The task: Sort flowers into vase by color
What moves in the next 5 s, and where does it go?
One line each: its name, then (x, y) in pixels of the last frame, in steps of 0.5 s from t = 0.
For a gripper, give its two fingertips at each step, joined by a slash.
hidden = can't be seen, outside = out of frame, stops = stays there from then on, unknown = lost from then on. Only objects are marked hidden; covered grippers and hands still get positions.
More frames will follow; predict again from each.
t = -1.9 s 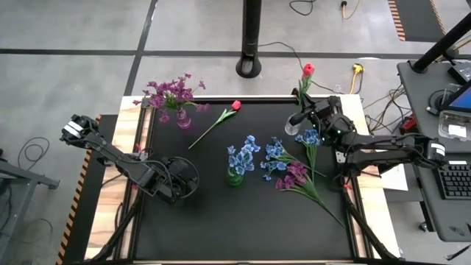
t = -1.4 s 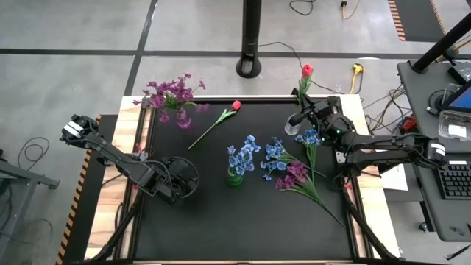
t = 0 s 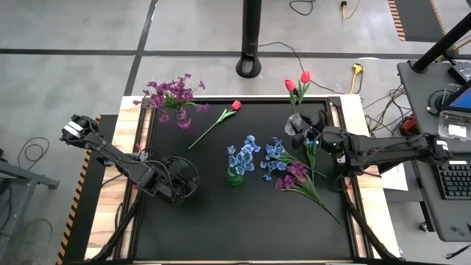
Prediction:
blue flower bunch: (311, 149) (311, 149) (311, 149) (311, 149) (311, 149) (310, 148) (303, 146) (296, 147) (288, 154) (281, 160) (271, 171)
left gripper: (186, 175)/(180, 196) (186, 175)/(180, 196) (187, 175)/(181, 197) (187, 175)/(181, 197) (187, 175)/(181, 197) (187, 175)/(181, 197) (187, 175)/(181, 197) (189, 174)/(185, 195) (192, 171)/(193, 190) (196, 168)/(202, 186) (198, 167)/(204, 184)
right gripper: (289, 123)/(302, 114) (283, 146)/(300, 132) (293, 160)/(309, 149) (296, 162)/(311, 153) (300, 163)/(313, 157) (303, 164)/(313, 160) (303, 161)/(309, 158) (300, 161)/(303, 159) (291, 166)/(294, 164) (282, 171)/(284, 168) (271, 178)/(273, 175)

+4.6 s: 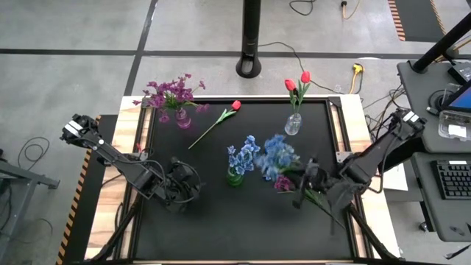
blue flower bunch: (279, 161) (269, 173) (259, 185) (245, 179) (239, 177) (236, 177) (235, 176) (236, 173) (240, 178) (240, 175) (241, 174)
left gripper: (197, 168)/(204, 185) (198, 167)/(205, 184) (198, 166)/(205, 183) (198, 166)/(205, 183) (198, 166)/(205, 183) (198, 166)/(205, 183) (198, 166)/(205, 183) (198, 166)/(205, 183) (198, 166)/(206, 182) (201, 166)/(208, 182) (205, 164)/(214, 181)
right gripper: (280, 172)/(283, 169) (269, 179)/(270, 177) (258, 187)/(258, 184) (244, 179)/(245, 176) (238, 175)/(238, 173) (235, 175)/(236, 172) (234, 175)/(236, 171) (234, 176)/(236, 170) (239, 186)/(252, 168) (246, 187)/(260, 168) (255, 191)/(270, 172)

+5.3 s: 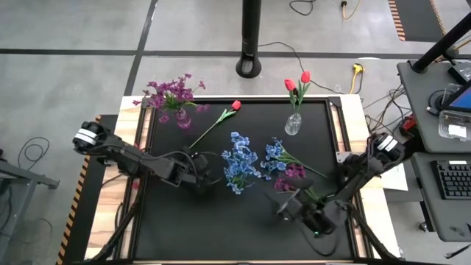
left gripper: (208, 160)/(220, 179) (203, 156)/(214, 177) (198, 153)/(208, 175) (196, 152)/(206, 174) (193, 150)/(204, 173) (189, 148)/(200, 170) (186, 146)/(199, 164) (185, 144)/(198, 160) (185, 144)/(197, 157) (186, 145)/(197, 155) (190, 150)/(195, 155)

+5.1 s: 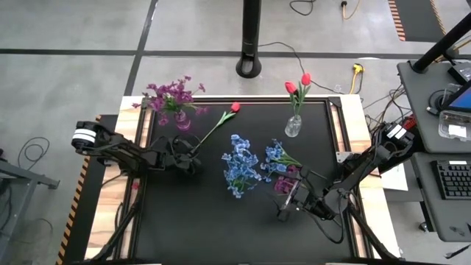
left gripper: (191, 151)/(194, 155) (192, 155)/(195, 158) (193, 160)/(196, 163) (192, 158)/(201, 165) (195, 152)/(207, 161) (200, 146)/(213, 156) (201, 144)/(216, 156) (201, 146)/(216, 157) (200, 145)/(215, 156) (200, 145)/(214, 153) (200, 143)/(214, 152)
right gripper: (267, 192)/(280, 172) (267, 192)/(280, 172) (267, 192)/(280, 172) (267, 192)/(280, 172) (264, 188)/(279, 167) (261, 184)/(278, 164) stops

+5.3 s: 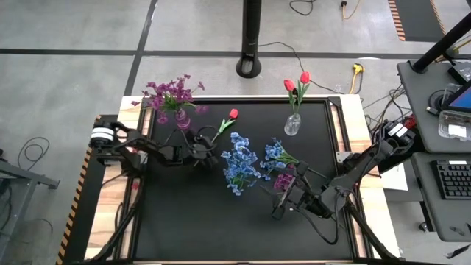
red tulip: (219, 132) (219, 132) (219, 133) (219, 134) (218, 126) (219, 113) (224, 110) (218, 148) (236, 165) (251, 171) (259, 165)
left gripper: (201, 143)/(214, 152) (203, 144)/(212, 152) (205, 144)/(210, 150) (206, 144)/(209, 147) (205, 134)/(208, 137) (204, 123)/(207, 125) (208, 117)/(209, 120) (205, 153)/(205, 156) (220, 168)/(220, 171) (232, 173)/(232, 176) (233, 171)/(234, 176)
right gripper: (259, 185)/(276, 166) (260, 186)/(276, 167) (260, 186)/(276, 167) (260, 186)/(276, 167) (260, 186)/(276, 167) (260, 187)/(276, 167) (262, 191)/(274, 169) (270, 210)/(278, 183) (264, 201)/(267, 174) (258, 191)/(259, 169) (260, 179)/(260, 164)

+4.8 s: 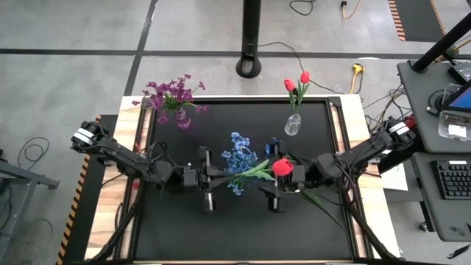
red tulip: (255, 172) (266, 156) (277, 141) (290, 120) (302, 100) (304, 96) (304, 98) (304, 102) (303, 107) stops
left gripper: (235, 174)/(235, 177) (230, 167)/(231, 175) (225, 160)/(226, 174) (216, 152)/(219, 170) (208, 149)/(213, 166) (210, 152)/(216, 167) (210, 152)/(216, 167) (210, 152)/(216, 167) (210, 152)/(216, 167) (207, 161)/(211, 177) (204, 173)/(206, 188)
right gripper: (257, 187)/(258, 170) (264, 166)/(264, 154) (271, 145)/(271, 139) (284, 122)/(285, 119) (297, 105)/(300, 103) (299, 105)/(301, 102) (299, 105)/(301, 103) (298, 107)/(301, 105) (298, 109)/(301, 107) (300, 108)/(306, 102) (303, 105)/(311, 94)

